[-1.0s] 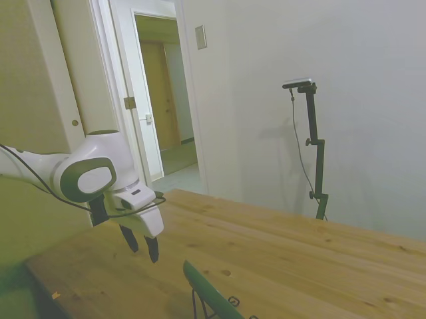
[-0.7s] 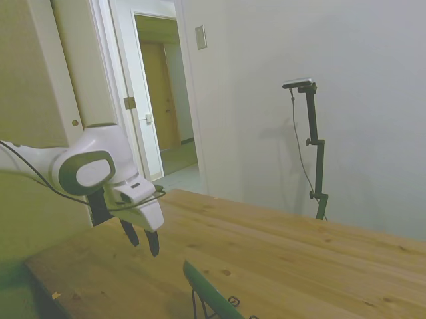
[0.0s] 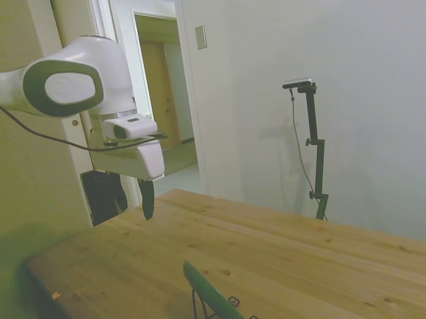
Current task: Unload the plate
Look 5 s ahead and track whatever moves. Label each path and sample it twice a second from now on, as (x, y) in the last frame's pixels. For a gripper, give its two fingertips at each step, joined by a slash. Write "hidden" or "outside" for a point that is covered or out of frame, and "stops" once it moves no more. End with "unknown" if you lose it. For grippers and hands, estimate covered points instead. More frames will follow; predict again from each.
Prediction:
green plate: (222, 306) (222, 306) (222, 306) (222, 306) (222, 306) (222, 306) (222, 306) (220, 306) (219, 306) (229, 278) (242, 244)
black wire plate stand: (218, 312) (218, 312) (218, 312) (218, 312) (218, 312) (218, 312) (218, 312) (221, 314) (223, 315) (226, 316) (229, 316)
gripper: (149, 216)/(126, 208) (187, 228)/(152, 220) (225, 250)/(181, 247) (213, 271)/(172, 265) (213, 272)/(171, 266) (215, 278)/(173, 272) (211, 279)/(171, 273) (198, 282)/(176, 278) (191, 280)/(187, 280) (199, 268)/(199, 268) (212, 213)/(212, 213)

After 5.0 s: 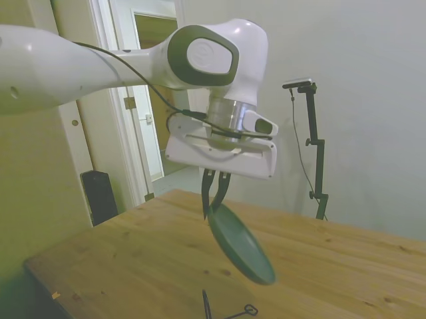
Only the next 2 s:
green plate: (242, 244) (250, 253) (258, 263) (266, 272) (268, 275)
gripper: (212, 213)/(212, 213) (221, 204)/(221, 204) (238, 237)/(238, 237) (244, 252)/(244, 252) (246, 252)/(246, 252)

